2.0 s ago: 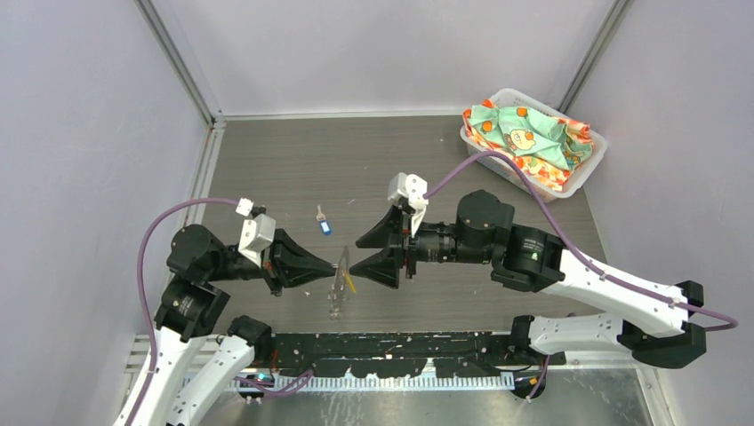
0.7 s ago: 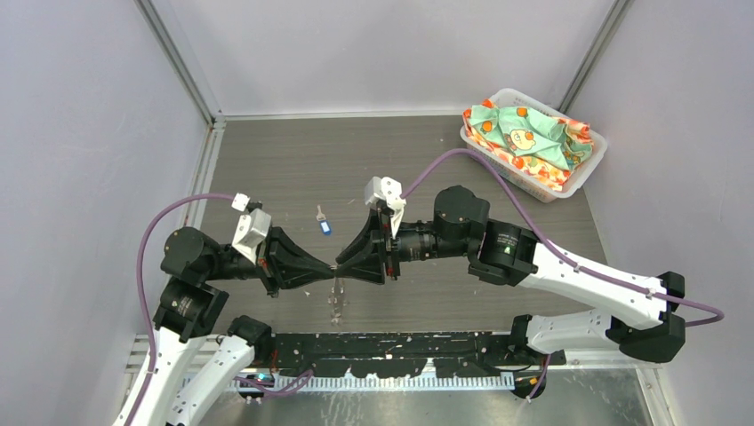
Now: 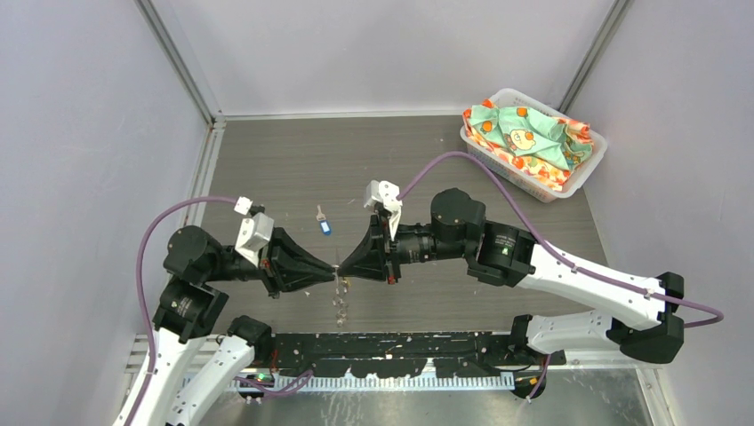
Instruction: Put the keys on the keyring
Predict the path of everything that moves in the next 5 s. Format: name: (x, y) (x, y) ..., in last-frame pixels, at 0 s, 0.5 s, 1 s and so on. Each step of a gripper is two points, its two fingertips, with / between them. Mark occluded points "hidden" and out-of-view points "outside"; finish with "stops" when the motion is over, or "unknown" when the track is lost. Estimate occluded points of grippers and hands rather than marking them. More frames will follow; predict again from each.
large metal keyring plate: (339, 287) (343, 289) (343, 291) (343, 292) (344, 290) (345, 283) (352, 278) (347, 275) (347, 280) (344, 286) (355, 283)
key with yellow tag: (346, 282) (351, 282) (353, 282) (352, 284) (350, 281) (353, 276) (353, 272) (362, 272) (362, 272) (364, 279) (360, 282)
robot's left gripper: (335, 267)/(335, 272) (334, 258)/(332, 279) (337, 262)/(334, 278) (339, 271)/(339, 273) (341, 273)/(340, 274) (345, 261)/(345, 262) (345, 258)/(345, 259) (345, 253)/(345, 254) (344, 254)/(342, 271) (342, 250)/(338, 273) (347, 259)/(343, 275)
robot's right gripper: (339, 268)/(339, 268) (343, 265)/(343, 265) (344, 273)/(344, 273) (341, 275)/(341, 275) (344, 279)/(346, 271) (358, 264)/(360, 248) (344, 257)/(345, 250) (346, 260)/(347, 256) (350, 257)/(350, 257) (352, 267)/(352, 267) (349, 273)/(349, 273)

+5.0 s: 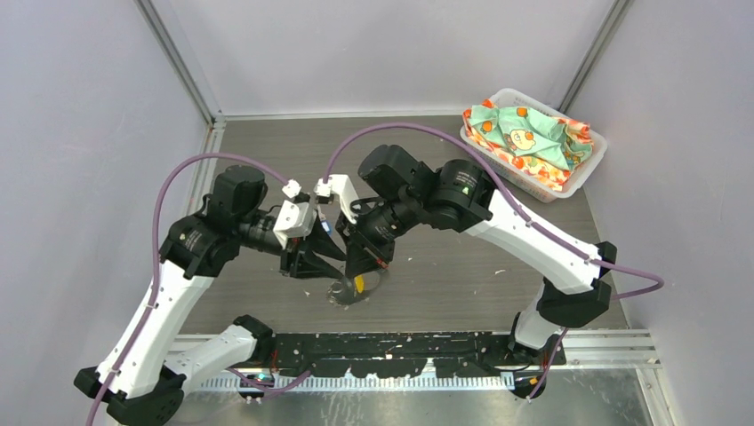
large metal keyring plate: (357, 282) (357, 286) (355, 282) (353, 276) (364, 271) (354, 272) (355, 267) (357, 268) (358, 264) (350, 266) (351, 268)
key with yellow tag: (359, 282) (360, 284) (362, 274) (361, 263) (369, 269) (375, 265) (377, 267) (374, 271) (360, 266) (355, 259) (355, 260)
robot's left gripper: (347, 261)/(344, 275) (345, 272)/(345, 273) (348, 270)/(348, 271) (352, 251)/(352, 252) (352, 248)/(352, 249) (351, 244)/(351, 245) stops
robot's right gripper: (349, 274)/(349, 274) (349, 278)/(349, 278) (359, 272)/(363, 264) (363, 258)/(365, 248) (359, 255)/(360, 252) (366, 257)/(367, 256) (369, 260)/(369, 260) (364, 263)/(364, 263) (373, 262)/(379, 241) (359, 244)/(362, 229) (353, 248)/(354, 236)

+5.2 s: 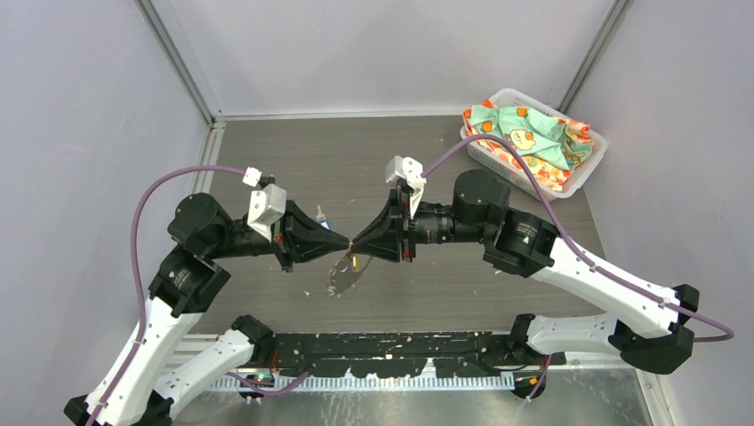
large metal keyring plate: (351, 268) (351, 273) (367, 283) (362, 286) (356, 288) (369, 279) (366, 280) (363, 282) (361, 282) (361, 281) (365, 277)
key with yellow tag: (355, 260) (359, 267) (364, 285) (364, 286) (360, 285) (370, 281) (369, 276) stops
robot's left gripper: (350, 240)/(350, 241) (349, 242)/(349, 253) (352, 249)/(350, 266) (353, 266)/(351, 273) (351, 272)/(350, 273) (356, 265)/(356, 265) (359, 254)/(359, 255) (356, 254)/(355, 268) (356, 265)/(356, 268) (356, 264)/(356, 265) (357, 260)/(357, 261)
robot's right gripper: (352, 247)/(352, 242) (353, 251)/(353, 251) (359, 267)/(359, 267) (358, 271)/(358, 271) (354, 273)/(354, 273) (365, 269)/(368, 260) (359, 256)/(361, 250) (359, 257)/(359, 257) (358, 264)/(358, 264) (354, 264)/(357, 255) (369, 261)/(371, 252)

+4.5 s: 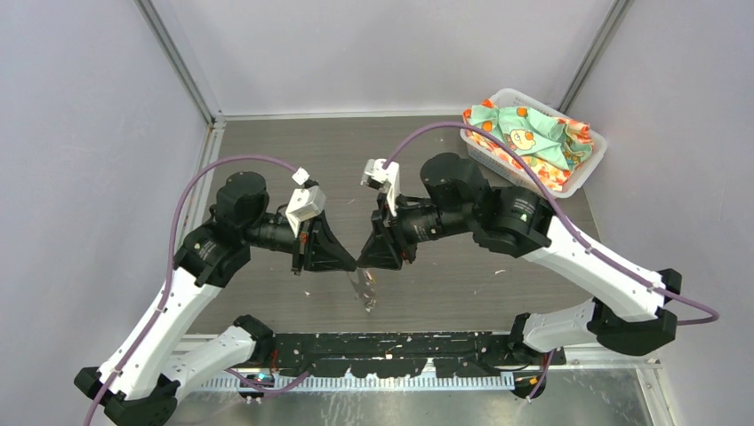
robot's right gripper: (359, 262)/(361, 253) (367, 261)/(370, 252) (362, 258)/(363, 254) (364, 257)/(364, 257) (359, 261)/(359, 261) (355, 263)/(355, 263) (356, 268)/(356, 268) (354, 268)/(354, 268) (358, 261)/(361, 253) (369, 255)/(372, 247) (364, 252)/(365, 248)

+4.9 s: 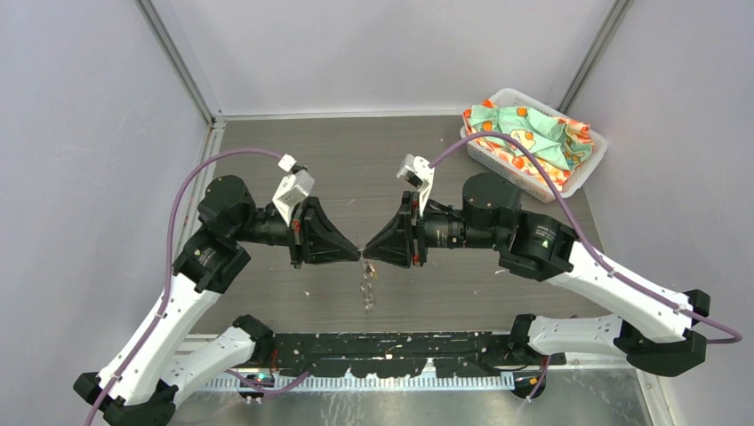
robot's left gripper: (360, 254)/(359, 255) (359, 253)/(358, 260) (355, 264)/(353, 271) (355, 263)/(352, 274) (356, 268)/(355, 270) (358, 269)/(358, 269) (362, 256)/(361, 257) stops
robot's right gripper: (364, 252)/(366, 247) (363, 255)/(363, 255) (362, 265)/(362, 265) (359, 267)/(359, 267) (357, 267)/(357, 267) (368, 262)/(373, 249) (378, 264)/(382, 252) (374, 256)/(374, 255) (370, 258)/(371, 254) (371, 259)/(371, 259) (371, 263)/(371, 262)

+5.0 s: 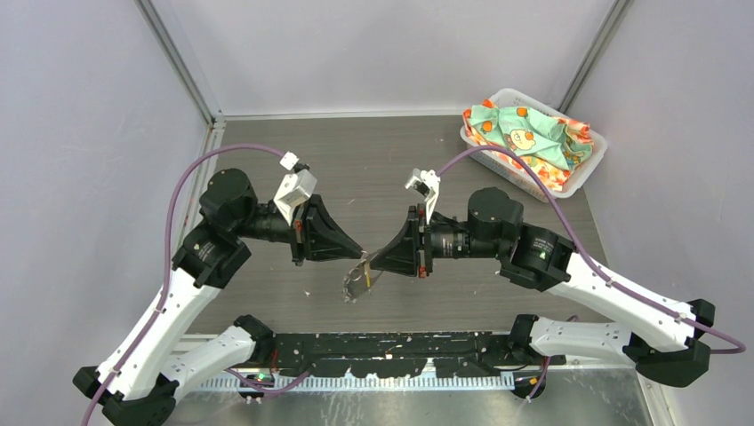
large metal keyring plate: (364, 274) (364, 273) (369, 275) (370, 277) (366, 272) (372, 250) (369, 248) (373, 253) (376, 258) (375, 249) (369, 225)
key with yellow tag: (368, 273) (368, 266) (371, 265) (374, 267) (371, 268) (373, 250) (368, 245) (372, 242) (375, 239) (367, 229) (355, 203)
robot's left gripper: (362, 252)/(361, 253) (361, 251)/(361, 252) (362, 249)/(362, 250) (362, 249)/(362, 250) (361, 253)/(360, 263) (357, 252)/(360, 286) (365, 253)/(366, 258) (366, 254)/(366, 256) (370, 247)/(370, 248) (366, 227)/(368, 257) (326, 223)/(335, 272)
robot's right gripper: (371, 263)/(371, 262) (375, 258)/(378, 250) (366, 253)/(369, 246) (368, 252)/(368, 252) (368, 254)/(368, 254) (373, 233)/(373, 233) (368, 232)/(368, 232) (371, 238)/(387, 224) (388, 267)/(401, 250) (381, 257)/(381, 257) (370, 233)/(370, 233)

